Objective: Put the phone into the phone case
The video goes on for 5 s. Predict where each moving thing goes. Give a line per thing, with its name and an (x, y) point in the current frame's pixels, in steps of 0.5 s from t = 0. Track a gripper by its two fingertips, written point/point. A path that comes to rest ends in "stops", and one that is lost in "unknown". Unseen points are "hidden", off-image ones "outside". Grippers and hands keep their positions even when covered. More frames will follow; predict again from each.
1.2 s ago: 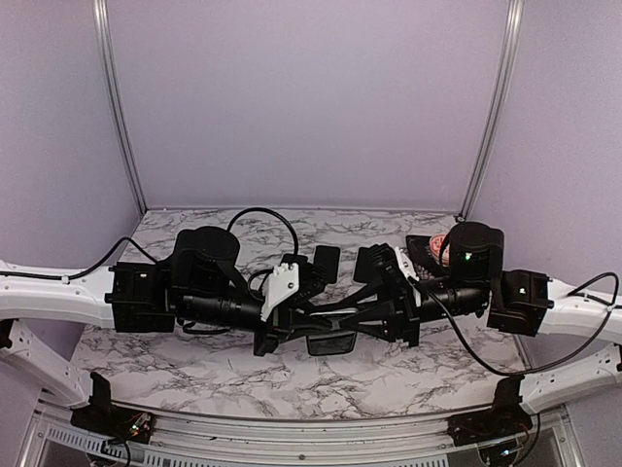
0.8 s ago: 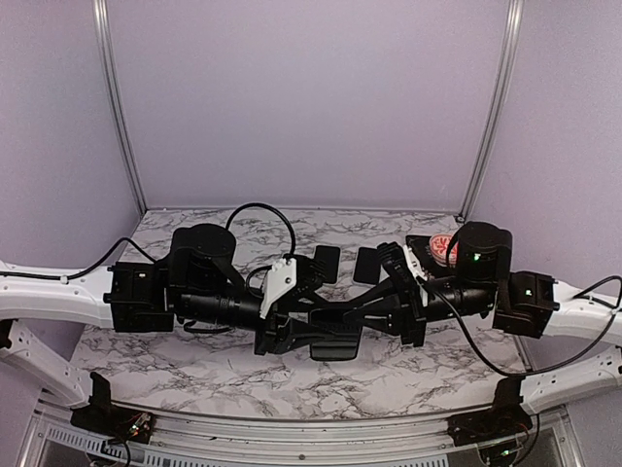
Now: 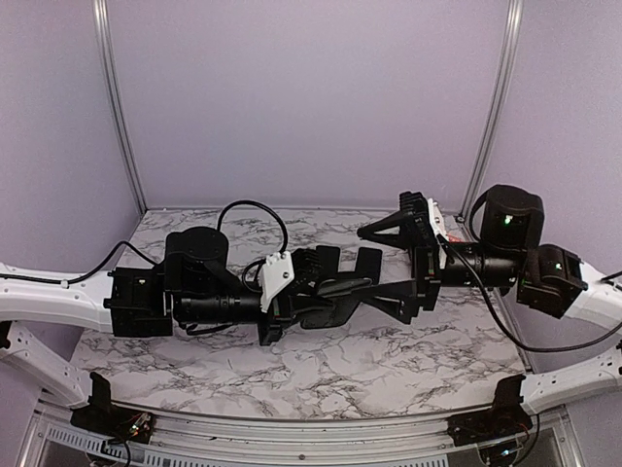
black phone: (334, 303) (319, 303) (319, 303) (319, 303) (319, 300) (323, 295) (323, 294) (327, 290) (336, 295) (345, 330) (350, 338)
black phone case: (334, 304) (319, 304) (319, 304) (319, 304) (319, 300) (323, 295) (323, 294) (327, 290) (336, 295) (345, 330) (350, 339)
robot's left gripper: (330, 300)/(331, 304) (313, 303)/(314, 306) (314, 304)/(314, 307) (314, 306)/(315, 310) (314, 301)/(315, 304) (319, 295)/(320, 299) (317, 295)/(318, 299) (305, 262)/(316, 293) (229, 239)/(271, 249) (228, 245)/(269, 255) (222, 243)/(264, 251)
robot's right gripper: (353, 292)/(359, 234) (344, 305)/(339, 258) (326, 310)/(321, 276) (314, 300)/(314, 298) (322, 313)/(318, 257) (335, 287)/(335, 279) (331, 310)/(330, 285) (330, 299)/(330, 296) (341, 319)/(343, 318) (349, 344)/(351, 345) (355, 341)/(373, 345)

